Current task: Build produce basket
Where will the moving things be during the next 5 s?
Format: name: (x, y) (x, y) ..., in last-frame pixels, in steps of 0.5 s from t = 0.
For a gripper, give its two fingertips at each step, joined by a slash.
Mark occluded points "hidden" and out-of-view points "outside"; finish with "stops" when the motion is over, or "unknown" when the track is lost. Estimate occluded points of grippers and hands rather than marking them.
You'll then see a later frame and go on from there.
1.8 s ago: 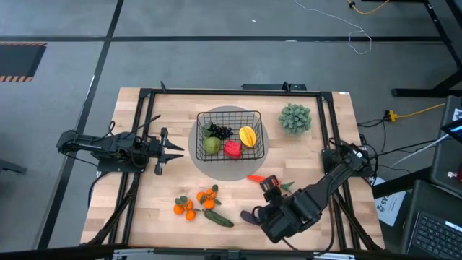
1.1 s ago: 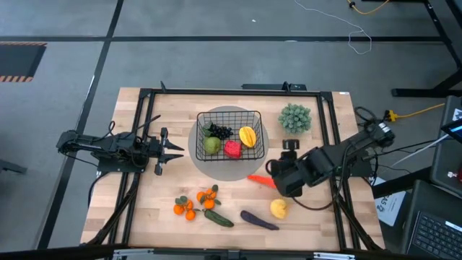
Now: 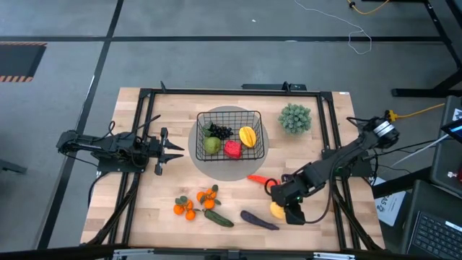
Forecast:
yellow pear: (279, 209) (279, 209) (276, 207) (273, 205) (259, 192) (248, 147) (243, 138) (248, 150) stops
robot's right gripper: (285, 212)/(284, 204) (285, 212)/(284, 204) (285, 209)/(285, 208) (280, 206)/(280, 206) (270, 195)/(270, 195) (255, 147)/(255, 147) (249, 137)/(249, 136) (249, 141)/(249, 137) (271, 151)/(271, 148) (281, 175)/(281, 172) (267, 183)/(267, 180)

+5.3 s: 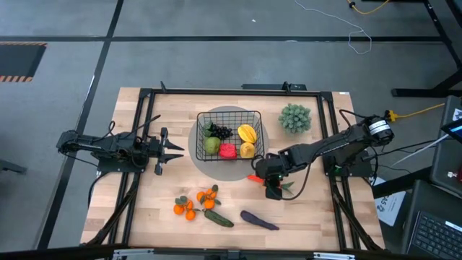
orange carrot: (269, 183) (270, 181) (270, 180) (267, 180) (246, 181) (238, 150) (230, 125) (229, 127) (228, 129) (228, 128) (228, 132)
robot's right gripper: (264, 186)/(264, 181) (269, 186)/(270, 176) (271, 183)/(272, 177) (270, 188)/(270, 184) (248, 185)/(247, 180) (232, 143)/(232, 138) (231, 129)/(231, 124) stops

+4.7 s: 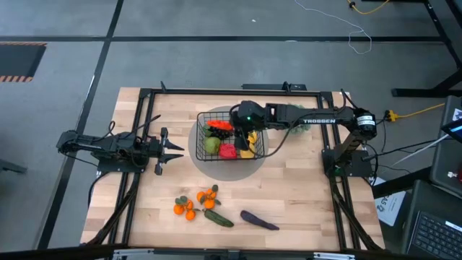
orange carrot: (228, 126) (228, 136) stops
robot's right gripper: (229, 131)/(230, 124) (229, 128)/(232, 118) (223, 151)/(222, 142) (223, 183)/(220, 172) (216, 192)/(212, 182) (214, 194)/(211, 184) (210, 200)/(207, 189) (209, 197)/(206, 188) (209, 194)/(207, 188) (209, 193)/(207, 190) (208, 189)/(208, 189)

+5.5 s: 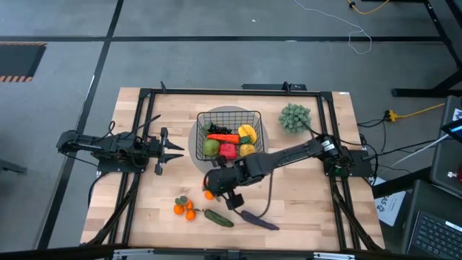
tangerine cluster: (211, 189) (221, 172) (232, 133) (234, 121) (239, 126) stops
robot's right gripper: (216, 184)/(216, 184) (229, 165)/(229, 165) (238, 130)/(238, 130) (241, 115)/(241, 115) (240, 117)/(240, 113) (235, 124)/(236, 117) (222, 161)/(219, 155) (208, 190)/(205, 185) (182, 201)/(180, 195) (182, 205)/(181, 199) (185, 202)/(184, 196)

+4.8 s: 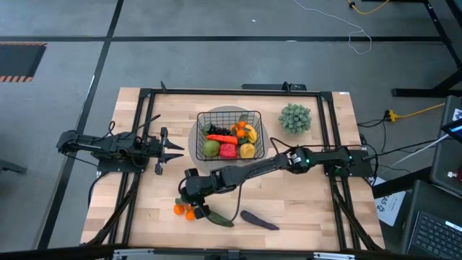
tangerine cluster: (186, 208) (186, 208) (186, 208) (186, 208) (185, 208) (185, 209) (184, 208) (183, 204) (183, 195) (199, 183) (221, 161)
robot's right gripper: (184, 201)/(183, 195) (186, 203)/(184, 197) (188, 204)/(187, 198) (190, 204)/(189, 198) (190, 205)/(189, 199) (189, 208)/(187, 202) (188, 206)/(187, 204) (185, 201)/(185, 201) (184, 193)/(184, 193) (203, 180)/(203, 180) (223, 156)/(223, 156)

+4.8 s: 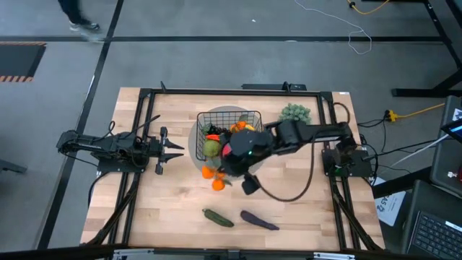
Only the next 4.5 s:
tangerine cluster: (216, 176) (229, 139) (224, 117) (226, 125) (236, 140) (240, 143) stops
robot's right gripper: (219, 172)/(219, 172) (230, 136)/(230, 136) (227, 112)/(227, 112) (229, 122)/(229, 122) (229, 124)/(228, 120) (237, 134)/(237, 131) (265, 171)/(265, 168) (275, 210)/(272, 208) (267, 234)/(263, 233) (263, 224)/(259, 223)

